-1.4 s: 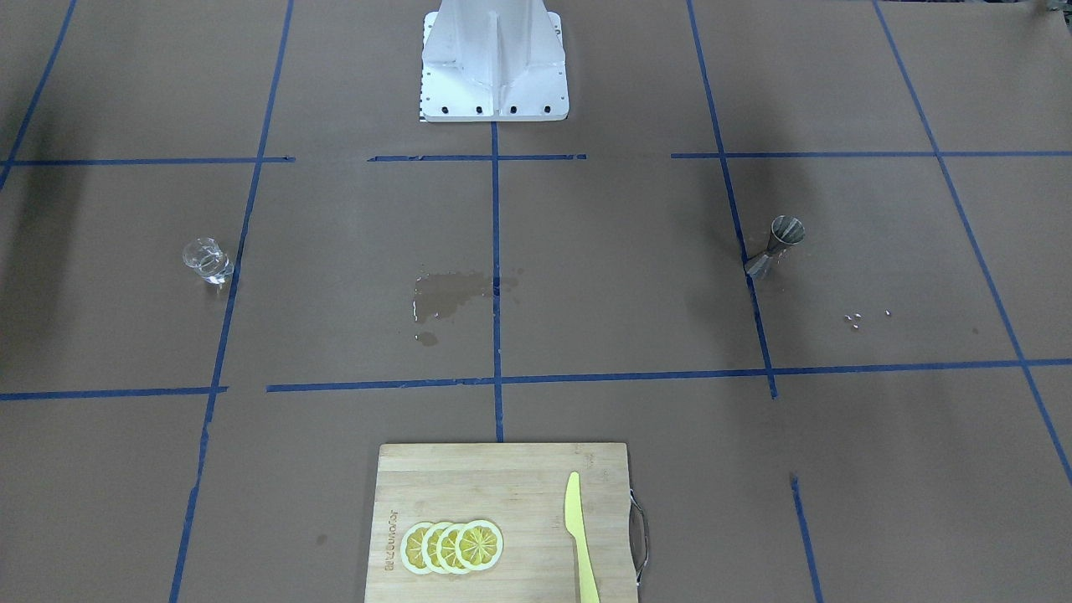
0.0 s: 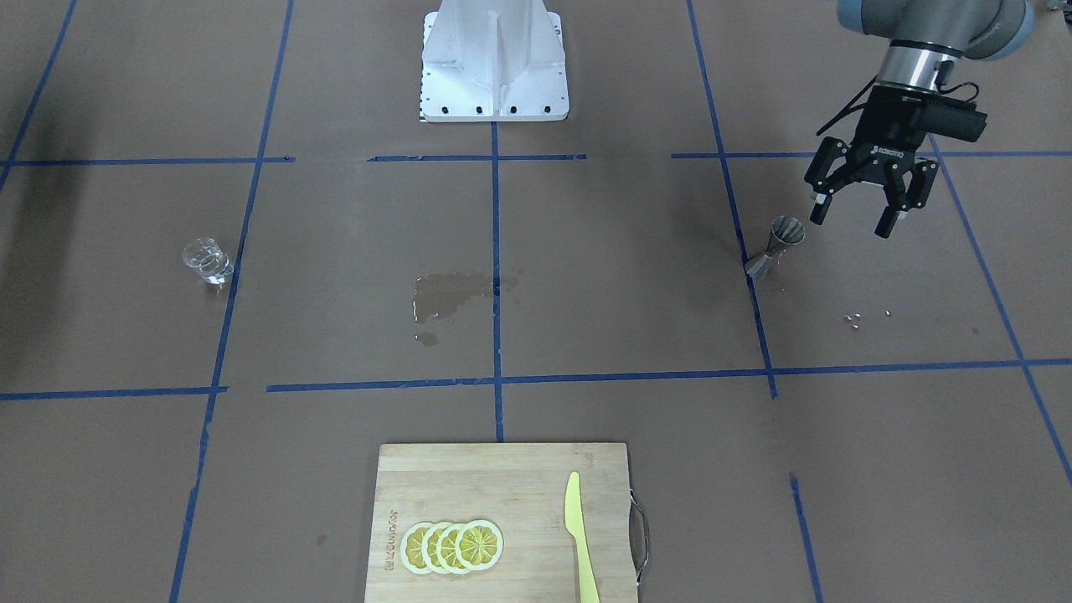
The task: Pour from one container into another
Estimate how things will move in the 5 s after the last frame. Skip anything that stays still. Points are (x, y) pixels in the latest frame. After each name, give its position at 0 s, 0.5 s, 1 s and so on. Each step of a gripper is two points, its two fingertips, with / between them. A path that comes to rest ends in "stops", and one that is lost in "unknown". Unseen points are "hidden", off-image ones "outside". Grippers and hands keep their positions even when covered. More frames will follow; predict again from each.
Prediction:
robot's left gripper: (879, 237)/(818, 224) (847, 207)/(784, 197) (839, 208)/(780, 204) (827, 220)/(769, 216) (807, 233)/(751, 229) (790, 247)/(740, 244) (788, 254)/(743, 251) (795, 259)/(752, 257) (792, 260)/(753, 259) (781, 264)/(763, 263) (778, 262)/(766, 262)

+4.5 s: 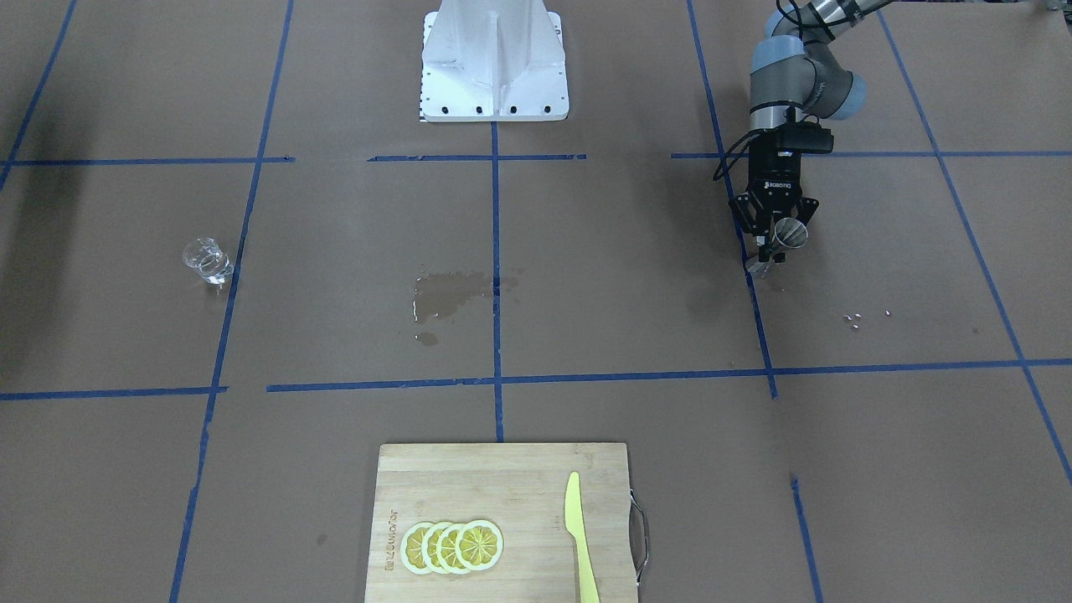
steel jigger: (777, 248) (774, 243) (771, 239) (763, 236) (751, 235) (740, 235) (732, 235) stops
robot's left gripper: (781, 263)/(763, 263) (778, 262)/(766, 262) (771, 256)/(759, 255) (763, 253)/(751, 252) (749, 253)/(736, 252) (739, 254)/(727, 252) (731, 254)/(719, 252) stops
robot's right gripper: outside outside outside (100, 232)/(37, 249) (123, 207)/(63, 225) (150, 217)/(85, 229) (203, 199)/(138, 207) (213, 210)/(149, 213) (220, 223)/(157, 225) (233, 228)/(172, 230) (233, 234)/(173, 236)

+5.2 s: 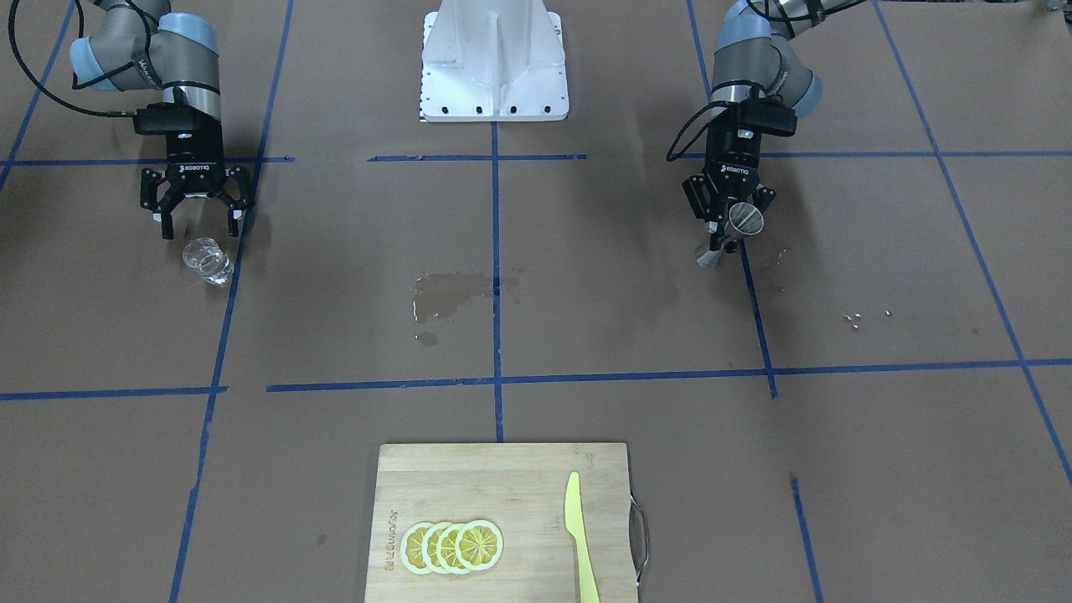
steel jigger: (730, 235) (730, 235) (730, 235) (730, 235) (730, 235) (730, 235) (728, 234) (689, 230) (629, 227) (575, 238) (548, 242)
small clear glass cup: (208, 261) (208, 261) (208, 261) (208, 261) (208, 261) (206, 261) (207, 260) (227, 265) (254, 274) (328, 277) (366, 256)
robot's left gripper: (729, 253)/(717, 251) (729, 253)/(717, 251) (730, 253)/(717, 251) (730, 253)/(717, 251) (730, 253)/(718, 251) (730, 253)/(718, 251) (730, 253)/(717, 251) (684, 248)/(672, 245) (630, 245)/(616, 242) (579, 258)/(566, 256) (549, 262)/(536, 260)
robot's right gripper: (231, 240)/(170, 241) (239, 254)/(179, 254) (236, 263)/(175, 262) (240, 266)/(179, 266) (238, 269)/(181, 269) (227, 275)/(188, 275) (230, 273)/(197, 275) (240, 283)/(206, 286) (275, 295)/(239, 299) (351, 299)/(314, 304) (403, 275)/(364, 279)

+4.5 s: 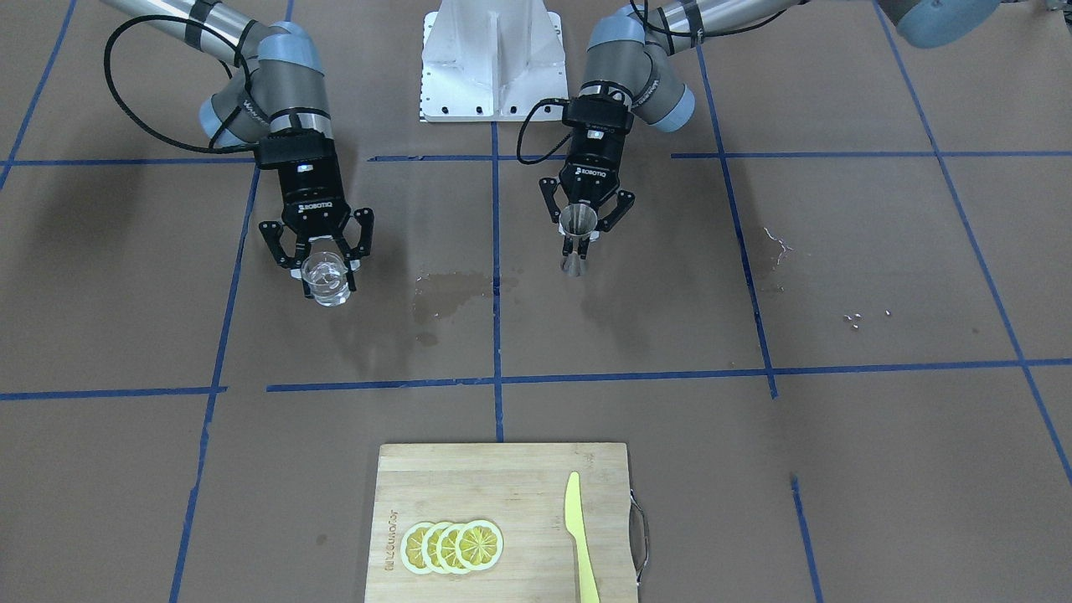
steel jigger: (576, 238) (549, 242) (522, 246) (505, 249) (494, 253) (484, 256) (477, 258) stops
small clear glass cup: (327, 278) (365, 257) (403, 235) (411, 213) (420, 205) (430, 199) (437, 195) (439, 192) (438, 193) (433, 197) (429, 201)
robot's left gripper: (580, 258)/(567, 256) (550, 262)/(536, 259) (528, 266)/(515, 263) (512, 269)/(499, 266) (496, 275)/(483, 272) (484, 278)/(471, 275) (479, 278)/(466, 274) stops
robot's right gripper: (348, 299)/(312, 304) (402, 276)/(363, 280) (422, 263)/(383, 266) (426, 241)/(388, 243) (438, 229)/(401, 230) (442, 226)/(407, 226) (442, 225)/(410, 224) (440, 223)/(411, 222) (435, 224)/(409, 223) (427, 229)/(402, 228) (422, 233)/(399, 232)

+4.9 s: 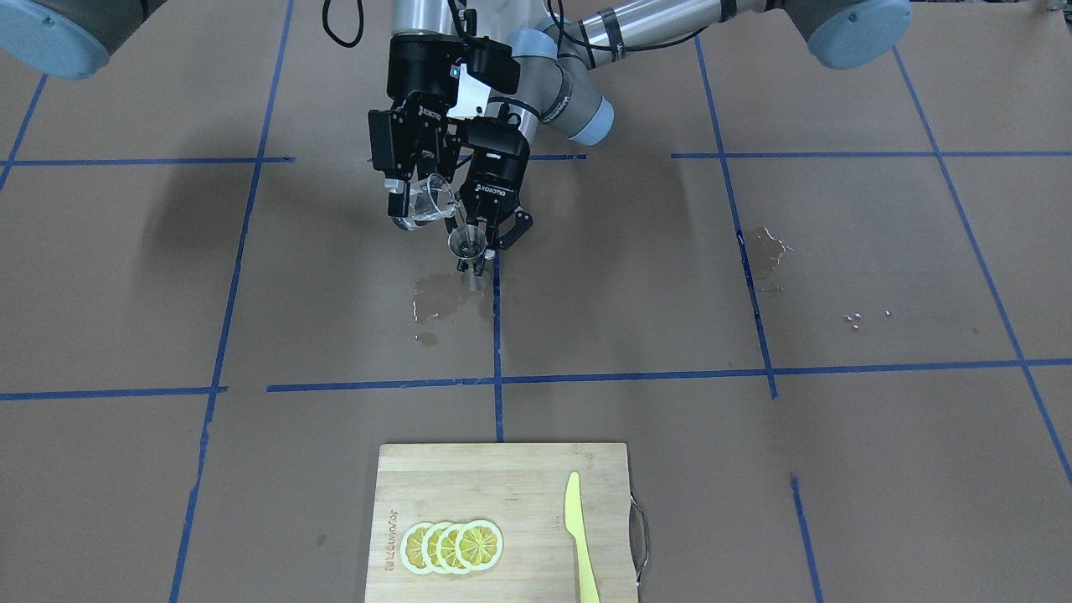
steel jigger: (471, 255) (470, 254) (469, 253) (468, 252) (468, 252) (471, 251) (517, 245) (564, 239) (651, 237) (766, 235) (796, 239)
small clear glass cup: (429, 201) (427, 202) (426, 203) (427, 202) (429, 202) (427, 202) (387, 214) (346, 227) (264, 245) (214, 258) (203, 262)
robot's left gripper: (476, 275)/(463, 272) (476, 275)/(463, 272) (475, 274)/(462, 270) (474, 273)/(461, 269) (474, 273)/(461, 269) (474, 271)/(461, 267) (497, 268)/(484, 265) (558, 261)/(544, 257) (652, 256)/(638, 252) (770, 252)/(757, 248) (817, 261)/(804, 259)
robot's right gripper: (422, 233)/(399, 232) (420, 233)/(399, 232) (418, 232)/(398, 231) (421, 230)/(404, 229) (418, 231)/(403, 230) (427, 231)/(406, 230) (434, 236)/(398, 236) (377, 251)/(336, 253) (280, 269)/(240, 272) (229, 280)/(188, 282) (225, 284)/(184, 285)

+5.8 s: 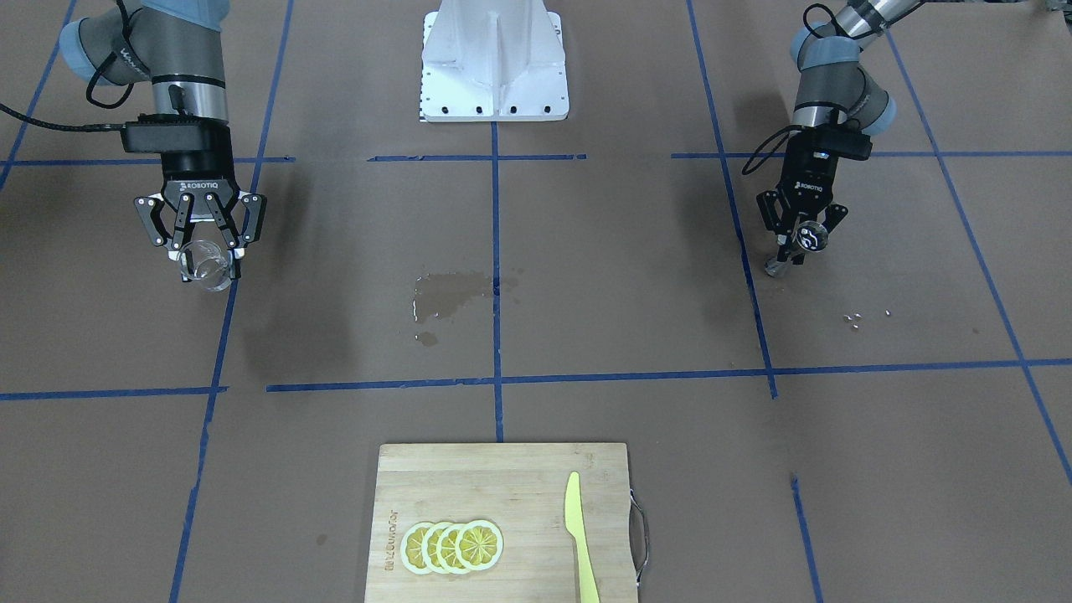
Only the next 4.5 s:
robot's left gripper: (796, 265)/(783, 263) (792, 264)/(780, 261) (790, 264)/(778, 261) (790, 264)/(778, 261) (789, 264)/(776, 261) (793, 264)/(772, 259) (797, 261)/(754, 250) (807, 241)/(753, 227) (816, 221)/(764, 205) (848, 207)/(797, 190)

